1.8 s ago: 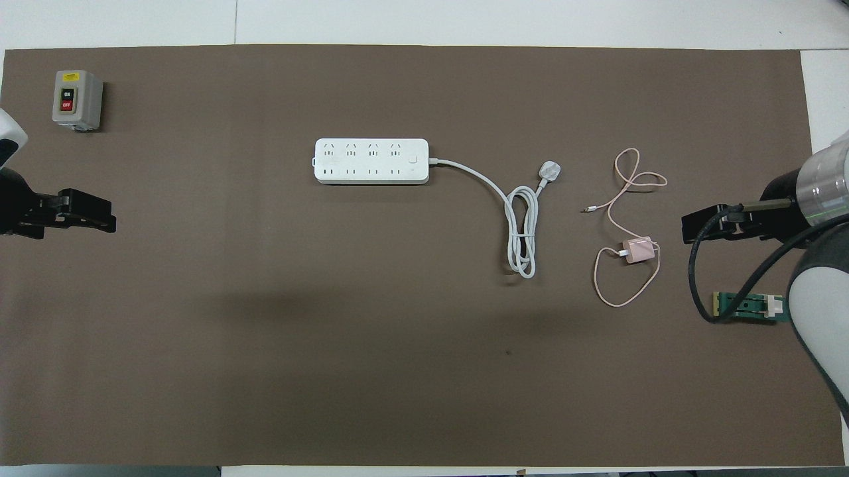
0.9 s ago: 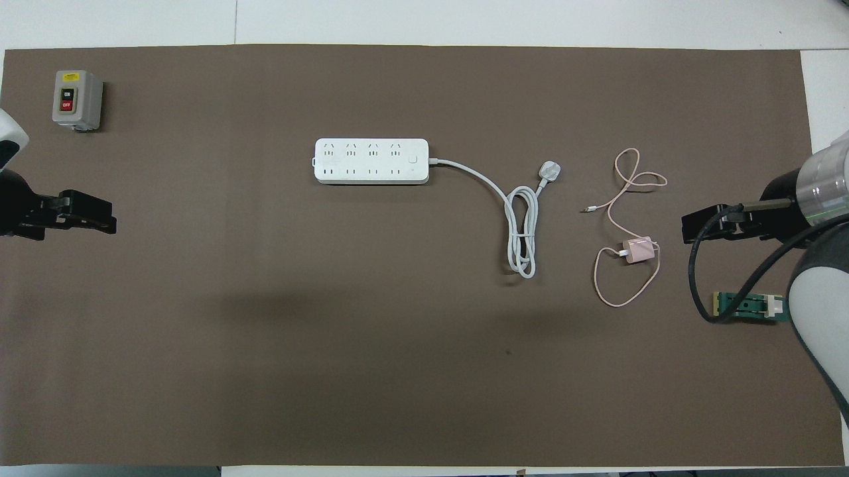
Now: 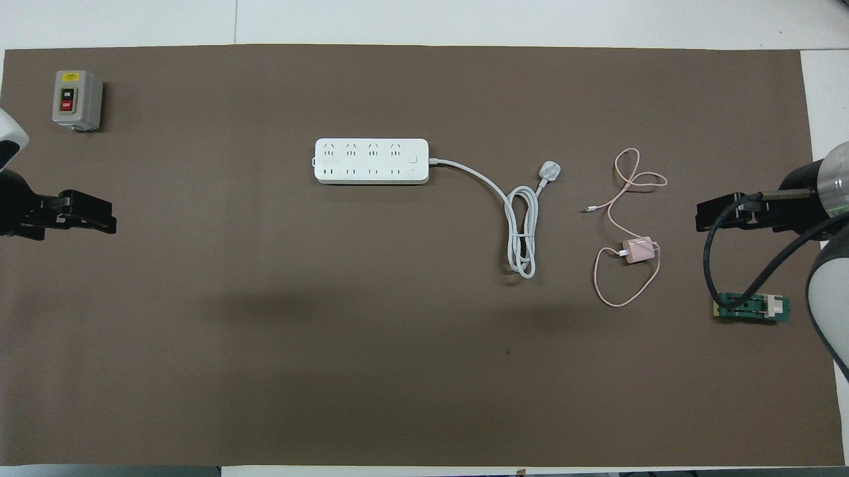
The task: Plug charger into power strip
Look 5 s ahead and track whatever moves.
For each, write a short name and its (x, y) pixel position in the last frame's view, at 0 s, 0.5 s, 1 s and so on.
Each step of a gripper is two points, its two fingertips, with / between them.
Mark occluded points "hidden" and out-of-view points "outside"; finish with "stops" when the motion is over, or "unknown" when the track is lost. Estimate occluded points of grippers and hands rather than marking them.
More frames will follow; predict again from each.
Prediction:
robot's left gripper: (108, 226)/(40, 233) (112, 224)/(43, 230) (130, 231)/(63, 233) (192, 229)/(147, 232) (236, 225)/(210, 234) (272, 213)/(260, 231) (281, 210)/(276, 223) (286, 200)/(289, 220) (291, 203)/(296, 224) stops
robot's right gripper: (774, 223)/(702, 223) (772, 221)/(706, 191) (779, 227)/(721, 184) (769, 238)/(732, 177) (741, 249)/(718, 187) (699, 237)/(680, 182) (678, 224)/(659, 173) (669, 239)/(651, 191) (657, 257)/(642, 211) (654, 264)/(638, 218) (651, 271)/(635, 226)

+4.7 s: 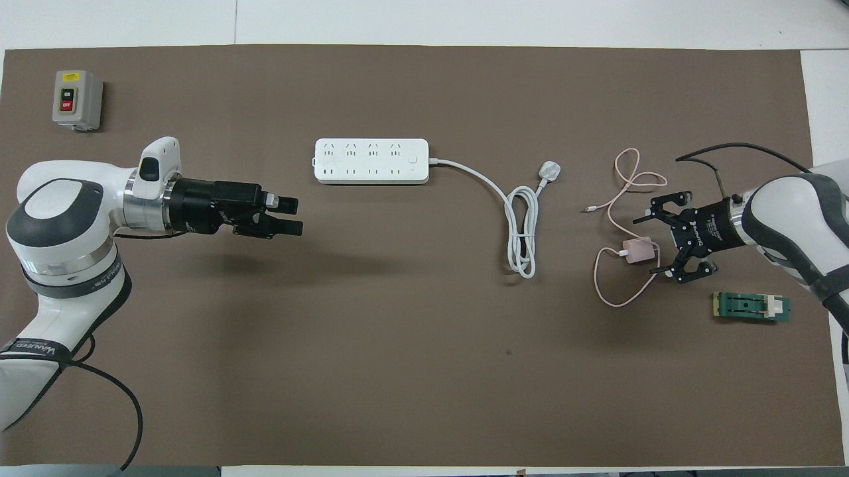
pink charger with cable: (638, 250) (638, 250) (638, 250) (638, 250) (638, 251) (638, 253) (638, 253) (633, 238) (591, 191) (516, 177) (464, 193)
robot's left gripper: (295, 206)/(300, 227) (296, 207)/(300, 228) (296, 208)/(300, 229) (297, 208)/(301, 229) (297, 209)/(301, 230) (297, 205)/(299, 226) (296, 204)/(299, 225) (296, 202)/(298, 224) (296, 202)/(298, 224) (304, 206)/(306, 227) (327, 193)/(328, 208)
robot's right gripper: (651, 268)/(635, 223) (652, 272)/(636, 228) (650, 274)/(635, 231) (654, 275)/(640, 232) (652, 273)/(639, 232) (646, 265)/(638, 241) (646, 264)/(638, 240) (642, 236)/(634, 212) (600, 201)/(595, 173) (518, 192)/(517, 163) (467, 214)/(465, 185)

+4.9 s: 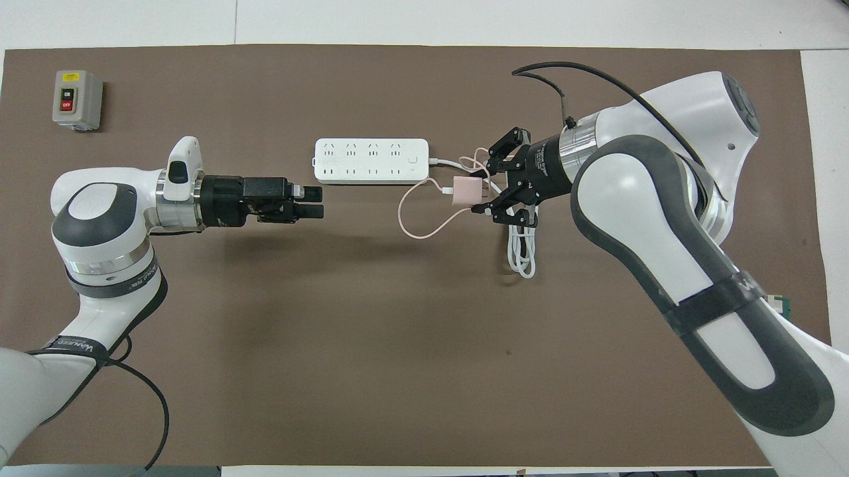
pink charger with cable: (467, 191) (446, 202) (419, 214) (418, 209) (412, 207) (411, 206) (409, 206) (409, 205) (398, 205) (365, 214) (336, 213)
robot's left gripper: (321, 193)/(322, 209) (340, 177)/(344, 194) (374, 187)/(373, 203) (390, 196)/(387, 212) (407, 197)/(402, 213) (410, 199)/(406, 211) (411, 201)/(409, 206) (411, 201)/(409, 205) (401, 201)/(399, 205) (369, 215)/(364, 215) (342, 217)/(333, 211)
robot's right gripper: (473, 210)/(471, 181) (439, 231)/(435, 203) (430, 231)/(426, 204) (428, 226)/(426, 198) (419, 223)/(419, 195) (417, 224)/(417, 196) (417, 223)/(416, 195) (416, 223)/(416, 195) (413, 238)/(413, 186) (414, 237)/(414, 185) (429, 229)/(427, 175)

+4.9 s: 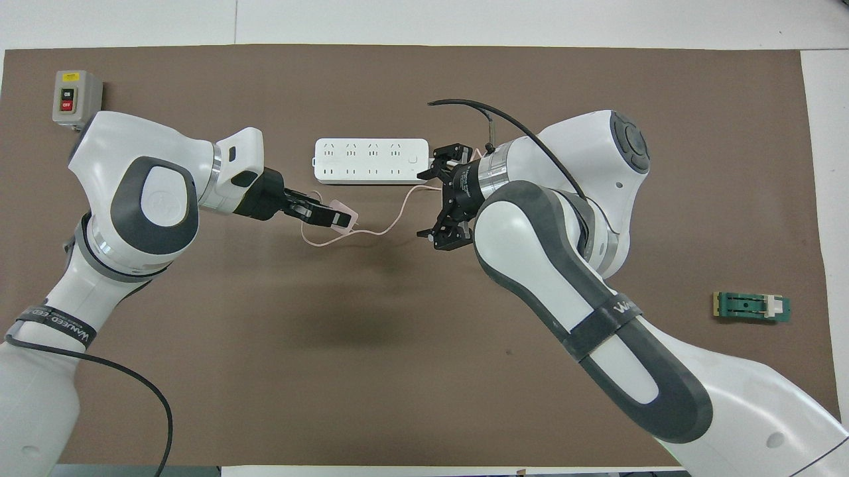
pink charger with cable: (341, 217) (324, 202) (322, 183) (313, 174) (312, 162) (316, 156) (320, 156) (322, 158) (325, 161) stops
robot's left gripper: (349, 218)/(340, 214) (329, 208)/(318, 198) (328, 187)/(317, 175) (316, 178)/(308, 163) (314, 165)/(308, 150) (320, 163)/(314, 148) (321, 163)/(315, 148) (325, 165)/(319, 151) (327, 168)/(321, 154) stops
robot's right gripper: (421, 232)/(421, 180) (469, 213)/(462, 157) (552, 204)/(529, 149) (655, 201)/(605, 160) (722, 195)/(658, 175) (757, 201)/(685, 198) (756, 219)/(685, 218) (757, 216)/(687, 221) (764, 215)/(693, 222) stops

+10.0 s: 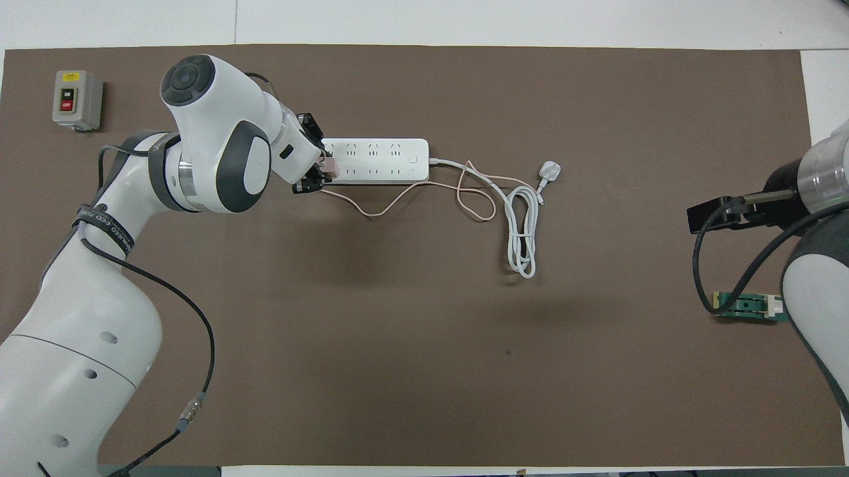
robot's left gripper: (326, 176)/(326, 158) (338, 183)/(328, 140) (336, 189)/(312, 151) (258, 220)/(212, 195) (168, 209)/(98, 212) (133, 204)/(61, 213) (123, 204)/(53, 215) (124, 213)/(52, 222) (121, 222)/(50, 232) (117, 222)/(46, 230) (116, 226)/(44, 234)

